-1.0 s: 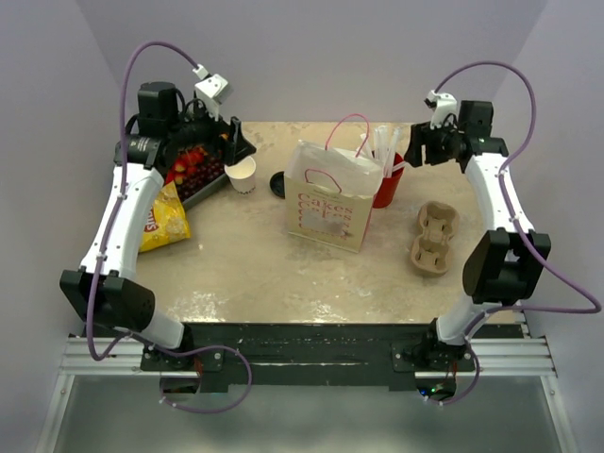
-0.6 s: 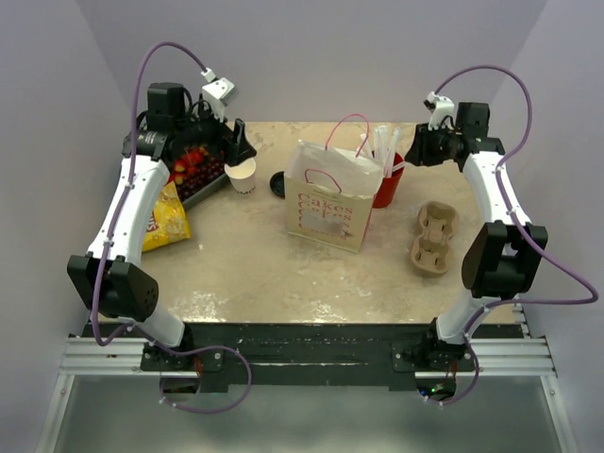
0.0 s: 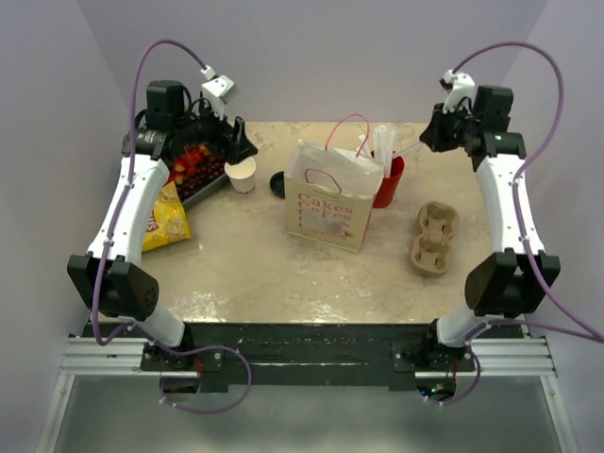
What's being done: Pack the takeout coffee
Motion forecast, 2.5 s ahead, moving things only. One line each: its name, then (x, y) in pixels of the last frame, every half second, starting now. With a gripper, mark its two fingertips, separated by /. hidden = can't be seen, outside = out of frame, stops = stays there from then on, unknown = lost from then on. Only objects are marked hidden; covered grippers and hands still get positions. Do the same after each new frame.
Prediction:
white wrapped straw: (404, 151) (417, 127) (387, 156) (384, 170) hidden hidden
robot's left gripper: (235, 131)/(257, 149) (235, 126)/(256, 148) (230, 130)/(252, 154) (230, 132)/(252, 156) (231, 134)/(253, 158) (211, 143)/(239, 160)
robot's right gripper: (422, 137)/(422, 137) (447, 107)/(447, 107) (418, 149)/(419, 148) (413, 157)/(414, 157) (385, 142)/(417, 121) (414, 159)/(455, 154)

